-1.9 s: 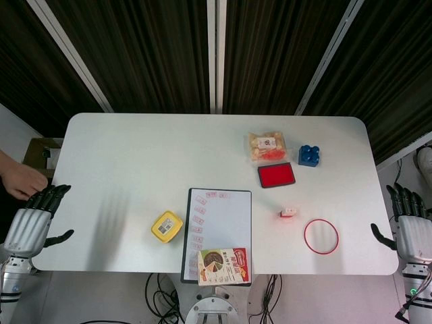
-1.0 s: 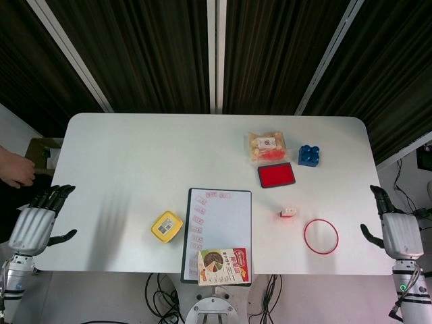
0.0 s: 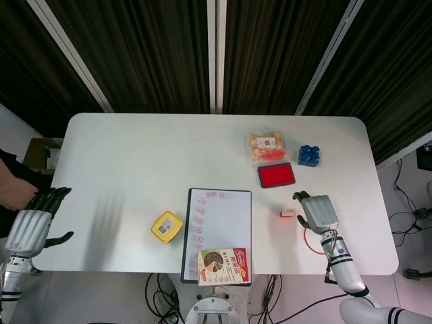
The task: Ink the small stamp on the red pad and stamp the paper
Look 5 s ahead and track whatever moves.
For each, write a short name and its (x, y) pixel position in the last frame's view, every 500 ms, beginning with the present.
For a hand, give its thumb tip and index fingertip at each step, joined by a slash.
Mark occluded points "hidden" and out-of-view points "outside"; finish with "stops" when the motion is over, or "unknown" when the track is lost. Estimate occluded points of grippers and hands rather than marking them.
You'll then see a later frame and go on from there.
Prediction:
small pink and white stamp: (288, 213) (288, 213) (288, 213) (288, 213) (290, 202) (290, 180) (288, 171) (284, 172) (283, 173) (281, 169) (269, 173)
right robot hand: (298, 216)/(294, 198) (292, 215)/(288, 202) (290, 214)/(286, 205) (288, 213)/(286, 206) (291, 205)/(289, 197) (290, 183)/(287, 175) (288, 173)/(284, 166) (284, 175)/(280, 168) (282, 176)/(279, 168) (281, 172)/(278, 164) (270, 177)/(267, 169)
human hand: (35, 188)/(36, 196) (10, 214)/(7, 221) outside outside outside outside outside outside outside outside outside

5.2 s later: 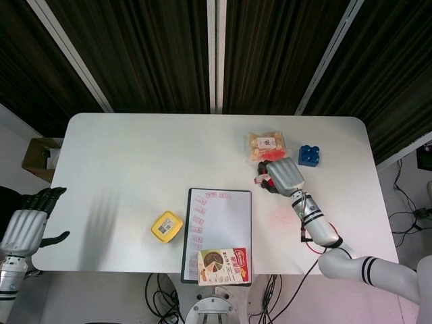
small pink and white stamp: (262, 178) (247, 189) (241, 192) (240, 193) (239, 193) (239, 194) (240, 194) (239, 192) (246, 184) (273, 190) (296, 209)
left robot hand: (70, 232)/(66, 188) (66, 233)/(63, 189) (64, 233)/(61, 189) (63, 233)/(59, 189) (63, 233)/(58, 189) (62, 233)/(58, 189) (62, 233)/(56, 189) (60, 232)/(56, 188) (63, 233)/(58, 189) (68, 234)/(65, 190) (72, 234)/(70, 191)
right robot hand: (263, 182)/(260, 173) (247, 192)/(245, 185) (240, 195)/(238, 188) (239, 196)/(237, 188) (238, 195)/(236, 188) (238, 196)/(236, 189) (238, 196)/(236, 189) (238, 195)/(235, 188) (246, 187)/(244, 180) (273, 194)/(272, 186) (296, 213)/(294, 205)

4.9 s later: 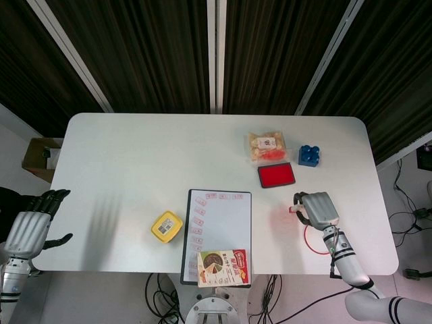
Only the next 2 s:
small pink and white stamp: (297, 209) (290, 212) stops
right robot hand: (298, 212)/(296, 204) (291, 215)/(288, 208) (291, 217)/(288, 209) (291, 218)/(285, 205) (313, 224)/(303, 195)

